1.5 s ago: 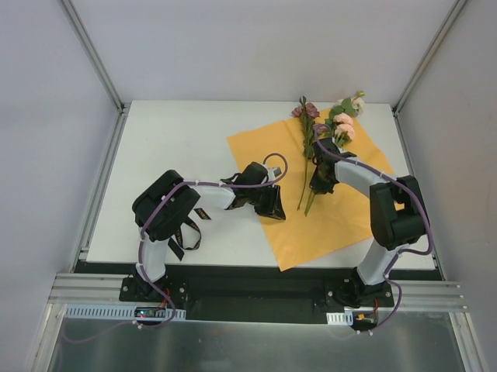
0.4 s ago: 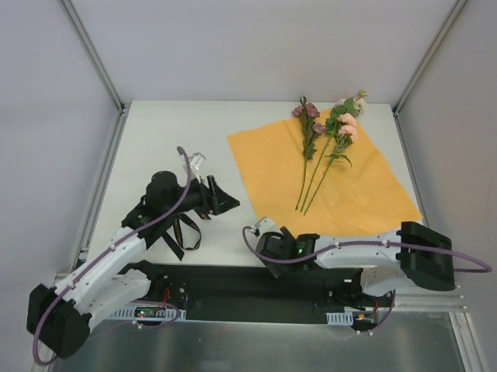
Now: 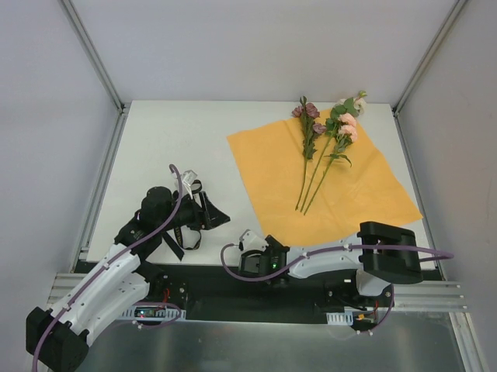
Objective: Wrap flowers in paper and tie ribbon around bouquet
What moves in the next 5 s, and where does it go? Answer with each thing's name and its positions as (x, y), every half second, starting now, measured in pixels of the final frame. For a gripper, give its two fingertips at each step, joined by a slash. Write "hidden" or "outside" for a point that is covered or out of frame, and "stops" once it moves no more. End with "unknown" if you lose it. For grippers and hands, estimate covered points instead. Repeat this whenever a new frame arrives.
orange wrapping paper: (320, 186) (320, 185) (320, 184) (321, 180) (322, 171) (322, 168) (321, 166) stops
robot's left gripper: (218, 216)/(229, 217) (218, 219)/(230, 219) (218, 219)/(230, 219) (216, 215)/(228, 214) (222, 220)/(232, 218) (224, 221)/(234, 219) (227, 223)/(237, 220) (246, 205)/(253, 202) (268, 182)/(271, 180) (273, 184)/(275, 182) (269, 188)/(270, 188)
robot's right gripper: (270, 268)/(282, 254) (280, 263)/(285, 257) (282, 259)/(282, 259) (298, 221)/(298, 221) (300, 187)/(300, 187) (296, 172)/(296, 172) (298, 164)/(298, 164) (297, 158)/(297, 158) (296, 158)/(296, 158) (295, 159)/(295, 159) (294, 155)/(294, 155)

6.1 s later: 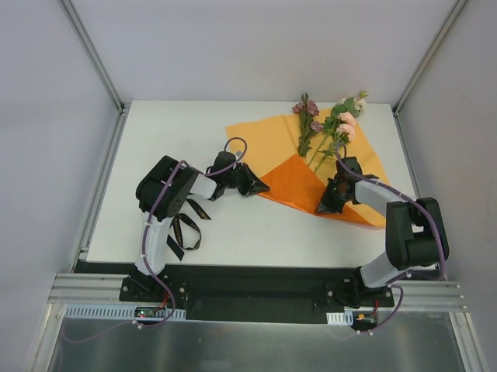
robot's left gripper: (268, 189)/(268, 188) (268, 189)/(268, 189) (267, 189)/(267, 189) (267, 189)/(267, 189) (267, 190)/(267, 190) (265, 189)/(268, 187) (270, 194)/(270, 194) (256, 194)/(257, 194) (242, 187)/(242, 186) (249, 184)/(250, 184) (261, 189)/(261, 189)
robot's right gripper: (317, 211)/(317, 211) (332, 216)/(332, 216) (355, 227)/(355, 227) (360, 210)/(364, 213) (275, 197)/(275, 197) (278, 200)/(278, 200) stops

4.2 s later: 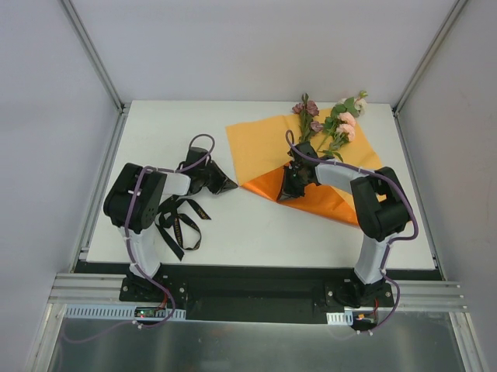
orange wrapping paper: (318, 165) (318, 165) (318, 167) (316, 173) (314, 179) (313, 185) stops
purple flower stem: (304, 143) (304, 143) (304, 144) (300, 149) (297, 155) (294, 160) stops
white flower stem: (329, 139) (329, 139) (329, 140) (325, 144) (322, 148) (319, 152) stops
pink flower stem: (328, 153) (328, 153) (328, 154) (326, 160) (325, 165) (323, 169) stops
robot's left gripper: (237, 186)/(237, 185) (265, 181)/(266, 181) (256, 191)/(257, 190) (254, 200)/(254, 199) (256, 218)/(257, 217) (269, 204)/(272, 202) (263, 221)/(265, 220) (258, 218)/(265, 213) (237, 228)/(246, 219) (243, 229)/(249, 222) (246, 227)/(247, 226)
robot's right gripper: (279, 199)/(279, 199) (279, 199)/(279, 199) (280, 195)/(280, 195) (280, 197)/(280, 197) (284, 211)/(284, 211) (287, 218)/(287, 218) (288, 213)/(288, 213) (288, 219)/(288, 219) stops

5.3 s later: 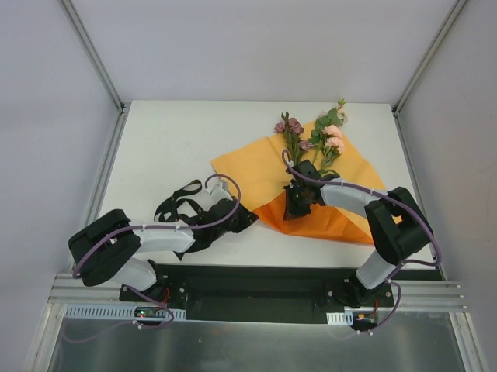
orange wrapping paper: (313, 185) (321, 182) (318, 183) (324, 182) (332, 184) (338, 187) stops
robot's left gripper: (256, 216)/(256, 216) (270, 209)/(270, 209) (267, 211)/(267, 211) (272, 209)/(272, 209) (298, 210)/(299, 211) (311, 218)/(311, 218) (317, 225)/(317, 225) (316, 221)/(316, 222) (317, 230)/(317, 230) (312, 227)/(317, 227) (309, 227)/(314, 227)
robot's right gripper: (284, 219)/(284, 219) (284, 218)/(284, 218) (293, 219)/(298, 219) (317, 233)/(317, 233) (317, 223)/(317, 223) (320, 222)/(320, 222) (320, 224)/(320, 224) (330, 226)/(331, 227) (329, 227)/(330, 228) (332, 221)/(336, 223) (316, 222)/(318, 223)

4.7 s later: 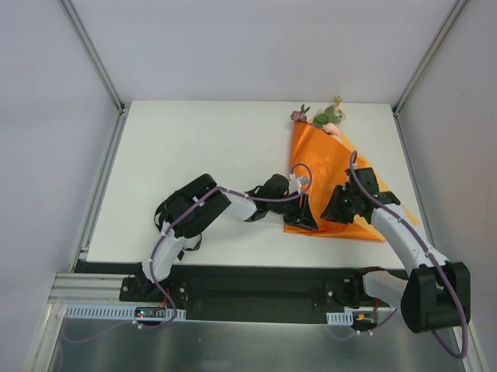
robot's left gripper: (312, 227)/(317, 227) (306, 218)/(312, 218) (299, 204)/(301, 204) (295, 203)/(297, 203) (290, 194)/(290, 194) (284, 185)/(285, 185) (282, 169)/(283, 169) (279, 151)/(279, 150) (276, 136)/(276, 136) (265, 141)/(269, 138) (303, 203)/(307, 203)
robot's right gripper: (322, 217)/(325, 218) (313, 226)/(315, 227) (309, 225)/(312, 226) (291, 220)/(293, 221) (291, 221)/(292, 221) (291, 221)/(293, 221) (291, 221)/(293, 221) (291, 220)/(292, 221) (291, 220)/(292, 220) (298, 211)/(301, 211) (314, 225)/(318, 226)

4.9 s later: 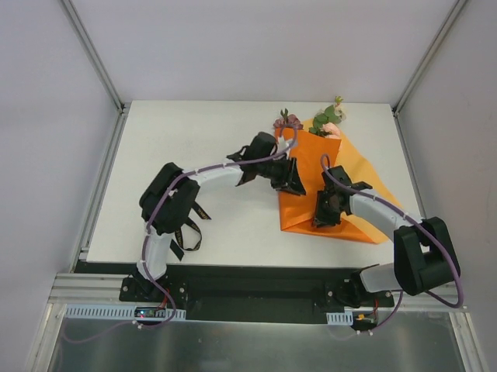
robot's left gripper: (301, 192)/(305, 191) (299, 211)/(303, 210) (299, 210)/(303, 209) (300, 210)/(304, 209) (303, 209)/(306, 209) (307, 219)/(309, 218) (317, 205)/(317, 205) (307, 183)/(310, 181) (310, 194)/(314, 191) (310, 196)/(312, 195) (312, 218)/(312, 218)
robot's right gripper: (313, 224)/(317, 225) (308, 220)/(320, 226) (309, 212)/(314, 215) (314, 220)/(314, 220) (319, 233)/(319, 233) (319, 233)/(319, 233) (318, 230)/(318, 230) (315, 216)/(315, 216) (317, 222)/(317, 222) (318, 225)/(318, 225) (319, 226)/(319, 226)

